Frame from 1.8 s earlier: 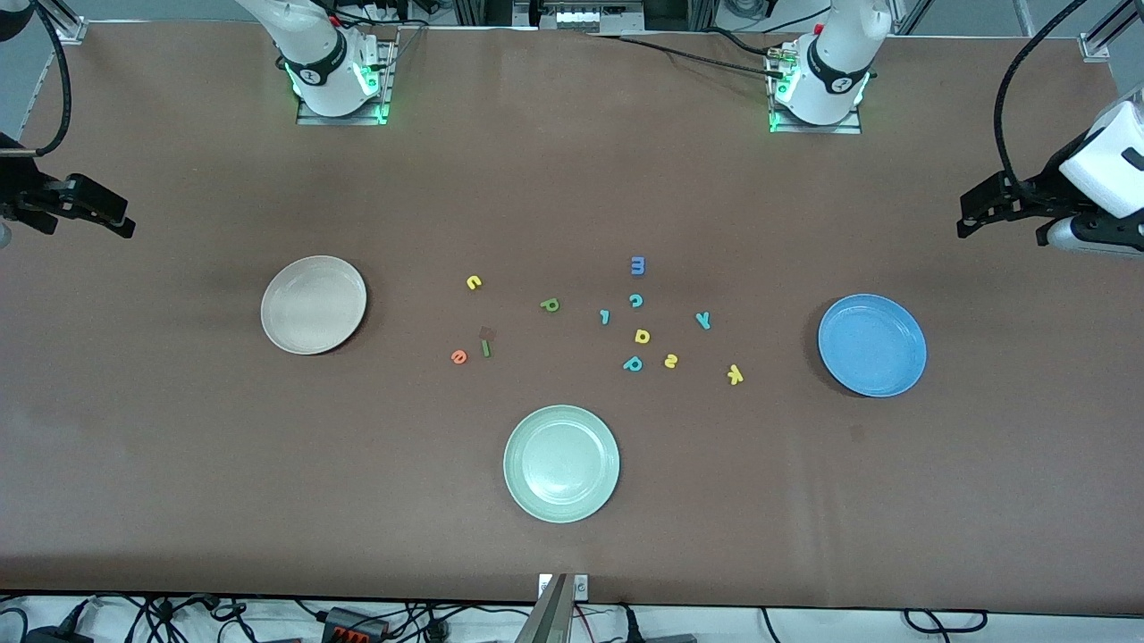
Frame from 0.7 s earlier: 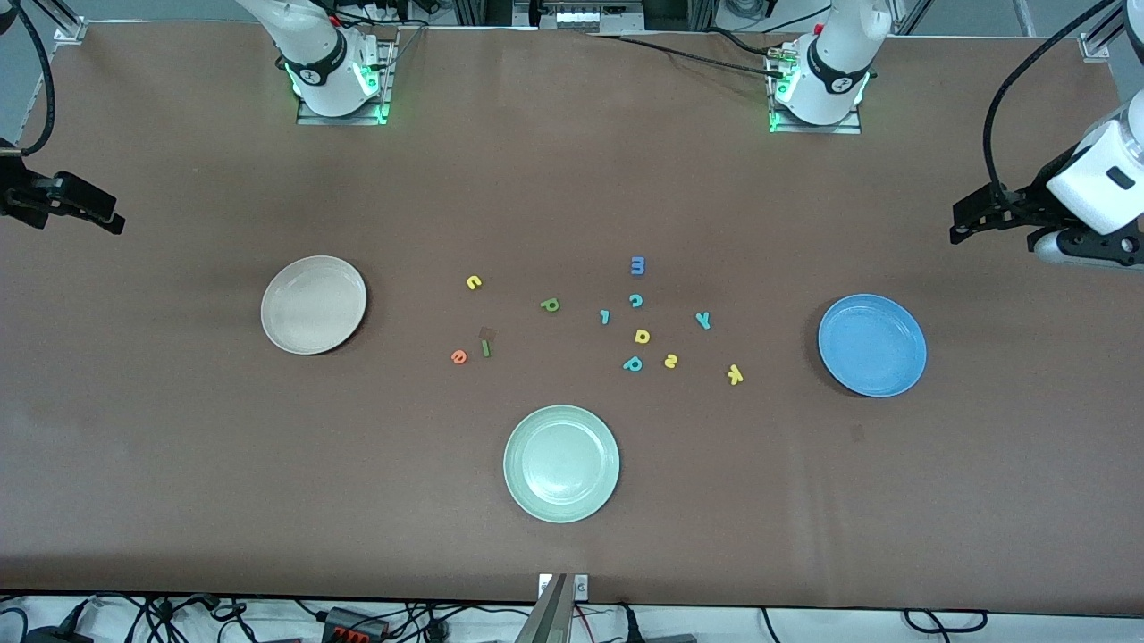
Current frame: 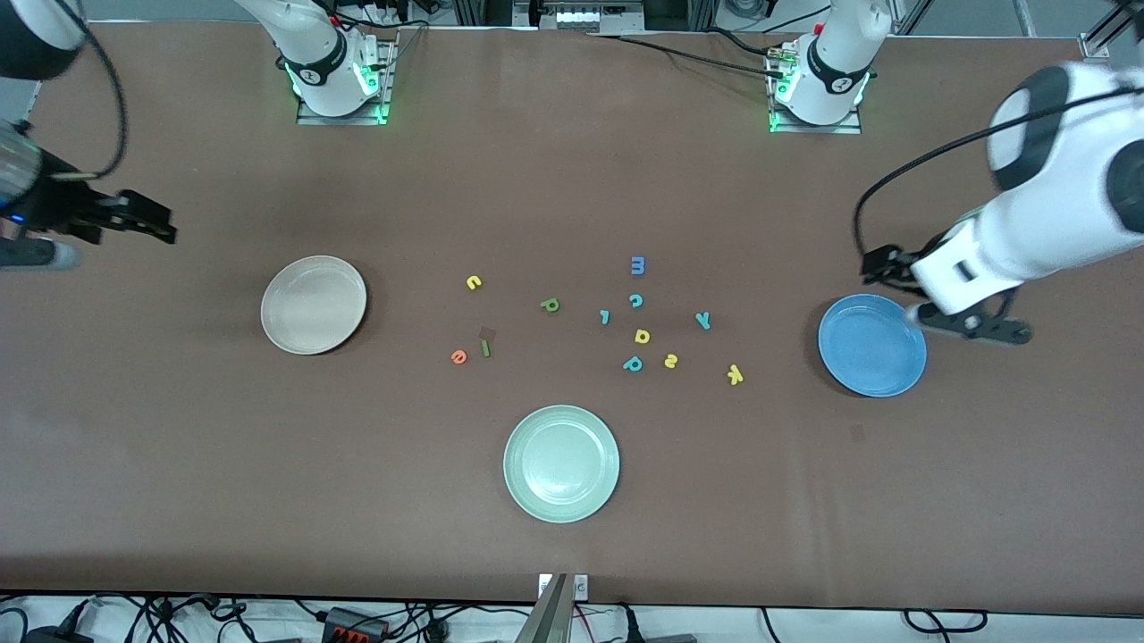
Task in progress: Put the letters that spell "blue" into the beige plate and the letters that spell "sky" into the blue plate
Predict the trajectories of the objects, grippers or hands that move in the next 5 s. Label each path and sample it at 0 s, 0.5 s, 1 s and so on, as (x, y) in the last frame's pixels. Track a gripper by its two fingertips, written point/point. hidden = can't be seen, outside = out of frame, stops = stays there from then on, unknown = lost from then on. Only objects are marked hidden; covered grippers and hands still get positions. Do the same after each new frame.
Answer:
yellow letter k: (735, 375) (735, 375) hidden hidden hidden hidden hidden hidden hidden hidden (853, 341)
robot's left gripper: (868, 279)/(930, 291) (766, 352)/(819, 349) (729, 380)/(774, 371) (720, 377)/(761, 370) (726, 377)/(748, 373) (731, 379)/(743, 377) (799, 369)/(811, 367) (859, 341)/(871, 340) (819, 336)/(861, 336) (713, 327)/(761, 332) (660, 335)/(703, 348)
robot's right gripper: (106, 239)/(173, 238) (229, 281)/(288, 271) (340, 311)/(392, 301) (417, 300)/(464, 288) (443, 289)/(487, 276) (453, 288)/(487, 278) (458, 286)/(483, 279) (465, 286)/(477, 283) (368, 319)/(382, 318) (314, 296)/(327, 298) (297, 309)/(338, 312)

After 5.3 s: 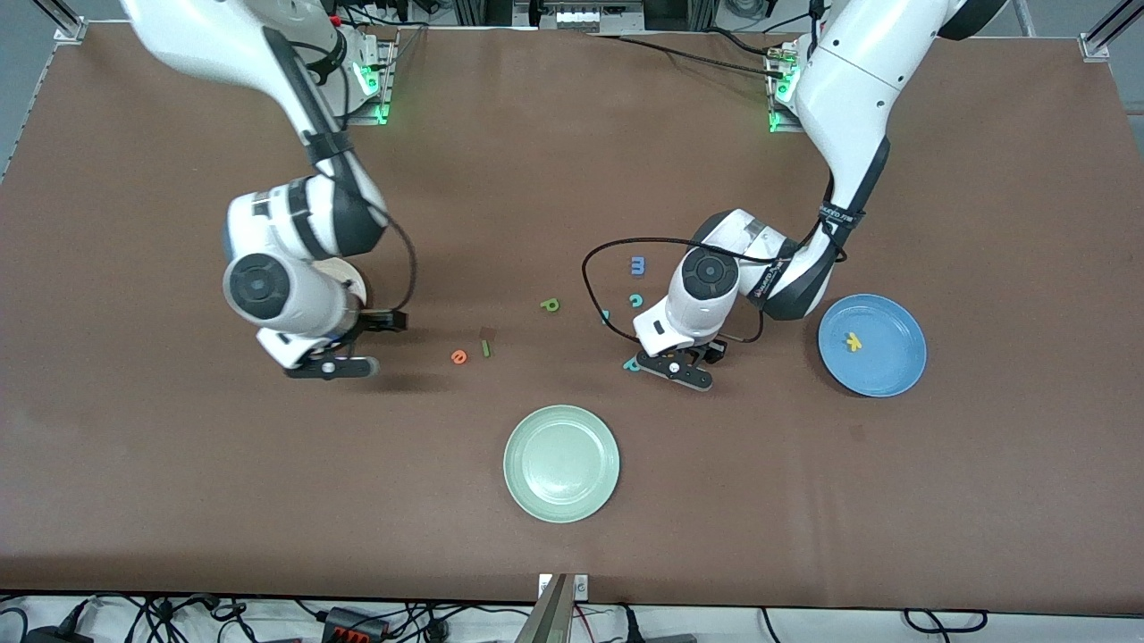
green letter l: (484, 348) hidden hidden hidden hidden hidden hidden hidden hidden (309, 305) hidden
robot's left gripper: (661, 348)/(693, 359) (660, 353)/(686, 363) (663, 358)/(678, 363) (704, 363)/(715, 366) (828, 345)/(840, 346) (847, 335)/(865, 336) (810, 331)/(859, 338) (712, 321)/(760, 322) (676, 311)/(713, 309) (686, 315)/(716, 313) (693, 316)/(705, 315)
robot's right gripper: (344, 327)/(394, 326) (431, 343)/(470, 338) (475, 345)/(502, 342) (477, 346)/(501, 343) (476, 348)/(498, 345) (482, 348)/(489, 347) (454, 357)/(458, 357) (335, 323)/(340, 323) (299, 297)/(304, 297) (285, 310)/(310, 310) (366, 351)/(413, 341)

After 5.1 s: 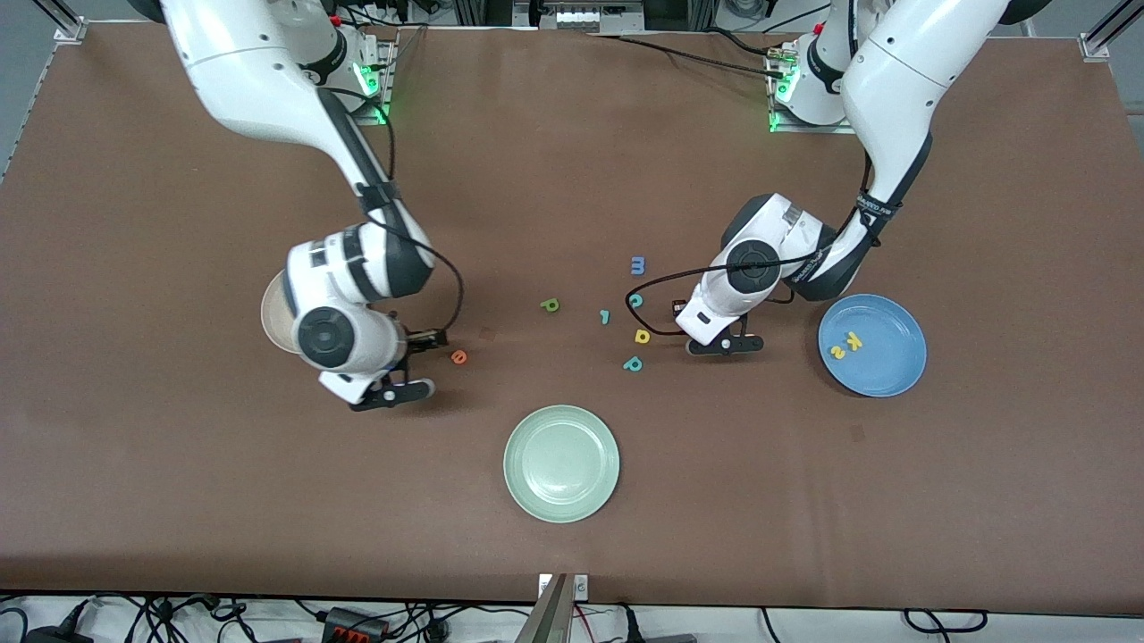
robot's left gripper: (694, 316)/(705, 315) (749, 326)/(762, 325) (858, 333)/(872, 334) (854, 321)/(892, 324) (900, 320)/(960, 323) (956, 284)/(1028, 289) (944, 277)/(1013, 282) (959, 265)/(1034, 268) (951, 248)/(1024, 251) stops
robot's right gripper: (385, 352)/(433, 343) (435, 369)/(481, 355) (450, 372)/(483, 360) (445, 368)/(473, 358) (442, 359)/(468, 349) (445, 358)/(465, 351) (448, 357)/(462, 352) (447, 358)/(461, 353) (399, 353)/(414, 349) (315, 311)/(330, 311) (308, 297)/(336, 297)

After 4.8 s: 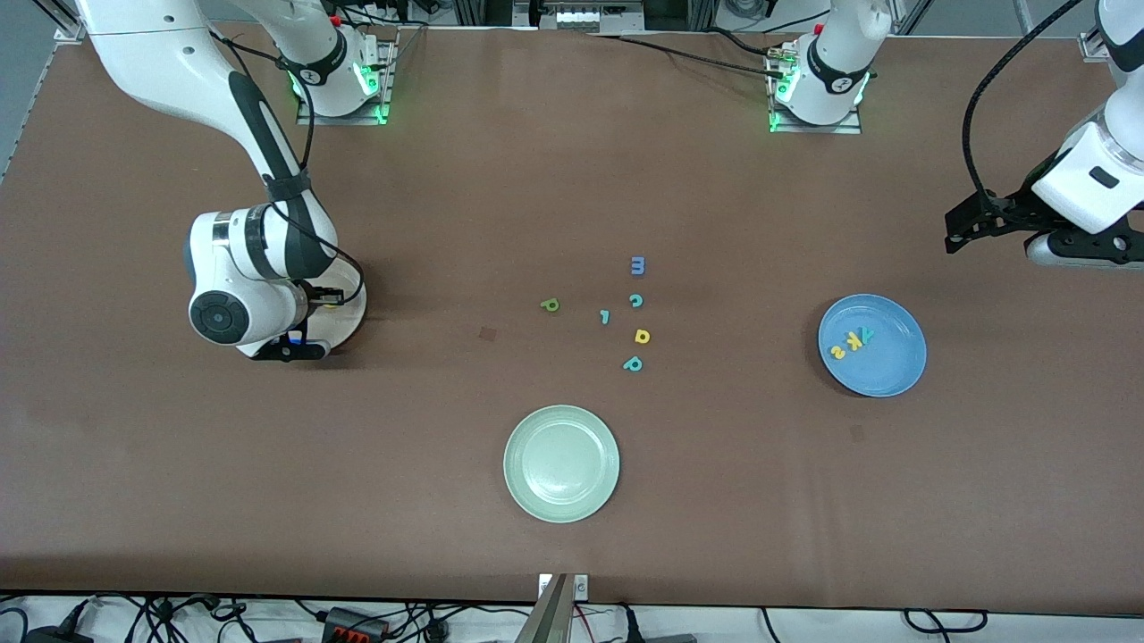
robot's right gripper: (313, 293)/(329, 293) (314, 314)/(362, 311) (414, 315)/(464, 306) (493, 300)/(541, 293) (520, 294)/(563, 291) (531, 297)/(562, 295) (536, 302)/(564, 299) (540, 305)/(562, 303) (542, 307)/(561, 306) (488, 327)/(508, 328) (360, 327)/(380, 328)

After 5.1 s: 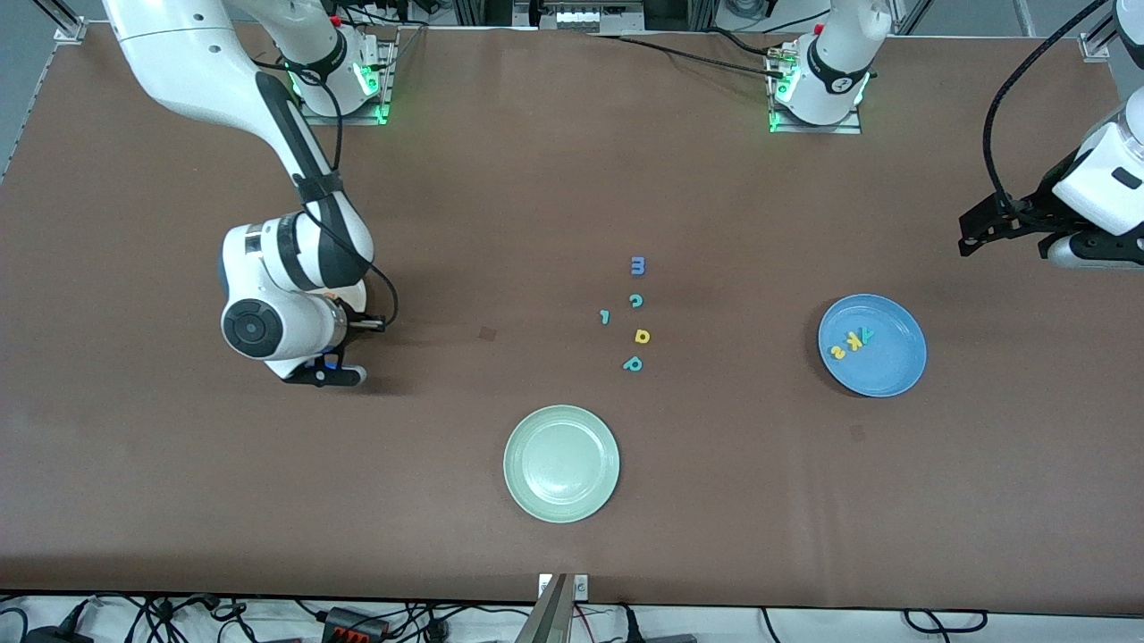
robot's right gripper: (352, 318)/(371, 319) (325, 295)/(344, 296) (307, 298)/(342, 300) (257, 298)/(309, 300) (151, 298)/(213, 305) (32, 285)/(102, 293) (39, 260)/(110, 265) (59, 224)/(130, 228) stops

